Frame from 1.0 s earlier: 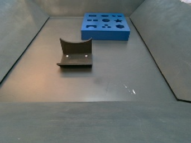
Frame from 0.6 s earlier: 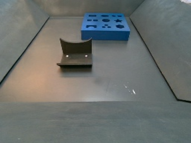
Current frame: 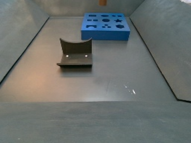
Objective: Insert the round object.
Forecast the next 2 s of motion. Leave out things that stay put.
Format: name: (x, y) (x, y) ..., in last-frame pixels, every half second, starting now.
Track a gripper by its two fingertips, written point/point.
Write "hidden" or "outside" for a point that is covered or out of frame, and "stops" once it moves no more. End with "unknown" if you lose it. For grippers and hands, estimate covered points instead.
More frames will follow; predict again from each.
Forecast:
brown round peg: (103, 2) (110, 7) (110, 10) (107, 12) (107, 15)
robot gripper: outside (105, 2)/(115, 2) (105, 6)/(115, 7) (102, 9)/(112, 10) (103, 13)/(112, 13)

